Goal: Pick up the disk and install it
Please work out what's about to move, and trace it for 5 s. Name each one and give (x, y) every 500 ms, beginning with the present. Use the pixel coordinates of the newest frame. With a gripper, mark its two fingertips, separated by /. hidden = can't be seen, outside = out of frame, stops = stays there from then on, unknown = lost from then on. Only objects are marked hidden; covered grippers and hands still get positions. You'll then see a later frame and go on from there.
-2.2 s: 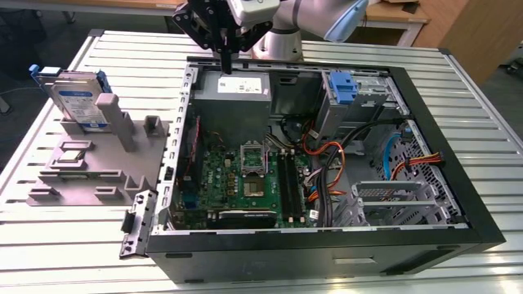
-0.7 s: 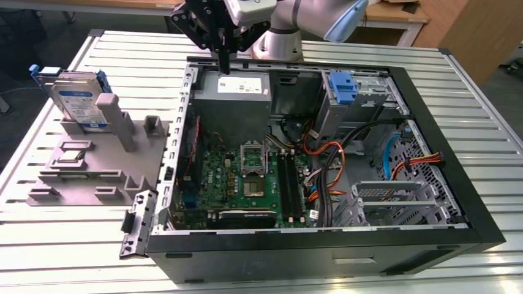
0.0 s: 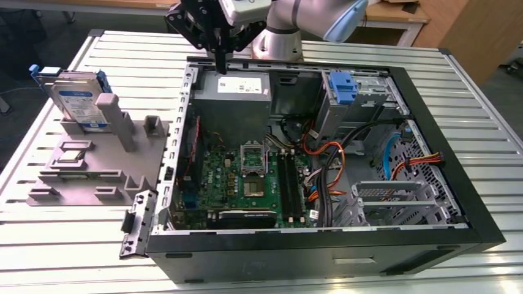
gripper: (226, 72)/(226, 72) (220, 73)/(220, 73) (219, 73)/(219, 73) (218, 73)/(218, 73) (217, 73)/(217, 73) (216, 73)/(216, 73) stops

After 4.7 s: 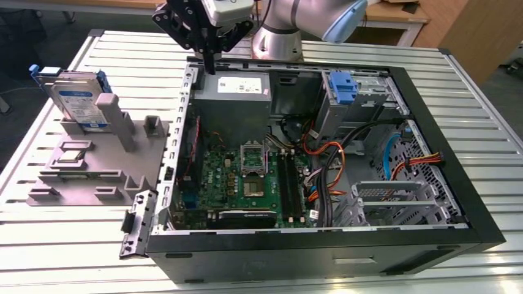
gripper: (213, 73)/(213, 73) (212, 73)/(212, 73) (211, 73)/(211, 73) (210, 73)/(210, 73) (209, 73)/(209, 73) (208, 73)/(208, 73) (207, 73)/(207, 73) (205, 73)/(205, 73) (201, 72)/(201, 72) (197, 72)/(197, 72) (194, 72)/(194, 72)

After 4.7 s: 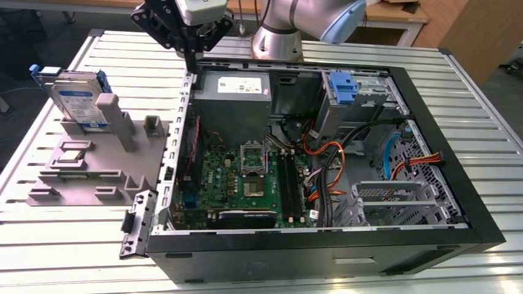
gripper: (196, 72)/(196, 72) (193, 72)/(193, 72) (191, 72)/(191, 72) (189, 72)/(189, 72) (186, 72)/(186, 72) (184, 71)/(184, 71) (183, 71)/(183, 71) (183, 70)/(183, 70) (181, 70)/(180, 70) stops

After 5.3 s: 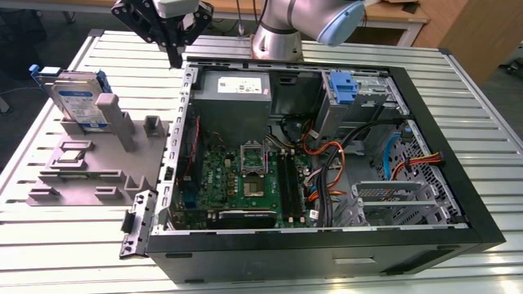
gripper: (179, 67)/(179, 67) (177, 67)/(177, 67) (177, 67)/(177, 67) (177, 67)/(177, 67) (175, 66)/(175, 66) (171, 65)/(171, 65) (169, 63)/(168, 63) (168, 62)/(168, 62) (167, 62)/(167, 62) (165, 62)/(165, 62) (163, 61)/(163, 61)

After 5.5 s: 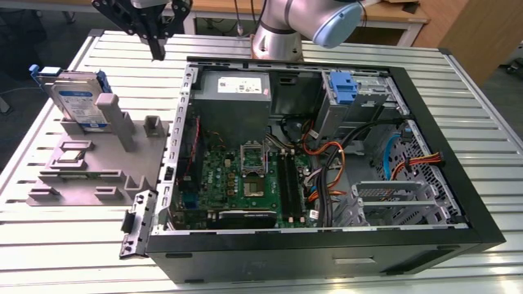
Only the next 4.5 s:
gripper: (162, 60)/(162, 60) (161, 59)/(161, 59) (160, 58)/(160, 58) (160, 58)/(160, 58) (160, 58)/(160, 58) (158, 58)/(158, 58) (155, 57)/(155, 57) (153, 55)/(153, 55) stops

